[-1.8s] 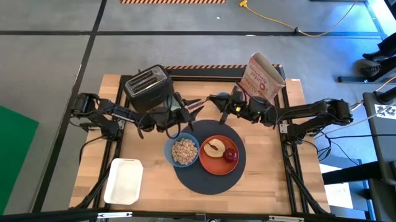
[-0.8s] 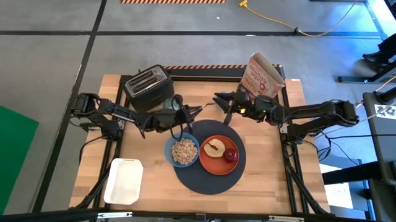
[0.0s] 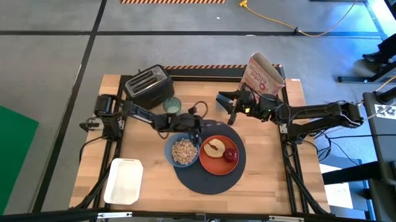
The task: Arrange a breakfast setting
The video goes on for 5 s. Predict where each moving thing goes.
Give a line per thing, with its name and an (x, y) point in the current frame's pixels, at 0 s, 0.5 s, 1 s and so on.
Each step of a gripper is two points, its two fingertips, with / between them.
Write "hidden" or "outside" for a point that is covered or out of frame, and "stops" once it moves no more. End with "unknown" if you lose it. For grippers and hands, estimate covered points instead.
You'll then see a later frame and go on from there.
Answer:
robot's left gripper: (209, 125)/(210, 126) (207, 129)/(208, 130) (206, 129)/(207, 131) (207, 123)/(209, 128) (199, 116)/(201, 121) (182, 114)/(185, 119) (171, 114)/(174, 120) (152, 108)/(157, 113) (154, 108)/(158, 113) (167, 107)/(170, 112) (176, 103)/(178, 109)
robot's right gripper: (216, 98)/(219, 93) (216, 100)/(219, 94) (216, 100)/(219, 94) (216, 100)/(219, 94) (218, 101)/(221, 95) (221, 103)/(223, 97) (229, 97)/(233, 91) (238, 94)/(241, 88) (226, 108)/(228, 101) (220, 108)/(221, 101) (221, 106)/(223, 99)

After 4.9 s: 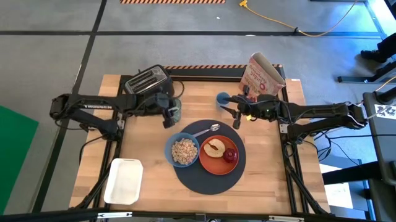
green glass of milk: (173, 109) (177, 108) (181, 107) (187, 106) (192, 107) hidden hidden hidden hidden hidden hidden
robot's left gripper: (176, 104)/(178, 110) (178, 106)/(179, 111) (179, 112)/(180, 116) (185, 109)/(185, 109) (191, 116)/(191, 116) (190, 126)/(190, 126) (188, 130)/(188, 130) (193, 130)/(193, 130) (191, 126)/(191, 126) (191, 129)/(190, 129) (190, 125)/(188, 128)
robot's right gripper: (221, 106)/(223, 99) (221, 106)/(223, 99) (221, 106)/(223, 100) (221, 106)/(223, 100) (224, 104)/(226, 98) (230, 100)/(232, 94) stops

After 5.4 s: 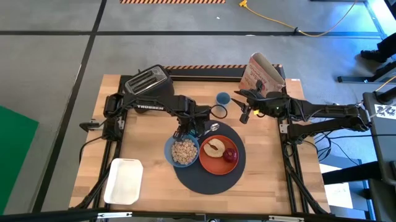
robot's left gripper: (191, 125)/(188, 131) (190, 123)/(187, 130) (199, 112)/(197, 121) (188, 107)/(188, 116) (178, 107)/(179, 116) (166, 106)/(167, 114) (161, 110)/(162, 118) (161, 110)/(162, 118) (162, 112)/(163, 119) (154, 111)/(155, 117) (155, 113)/(156, 119)
robot's right gripper: (232, 98)/(234, 92) (234, 98)/(237, 92) (237, 108)/(238, 101) (256, 110)/(256, 103) (254, 120)/(254, 114) (258, 119)/(258, 113) (254, 121)/(254, 116) (249, 125)/(248, 119) (248, 126)/(247, 121) stops

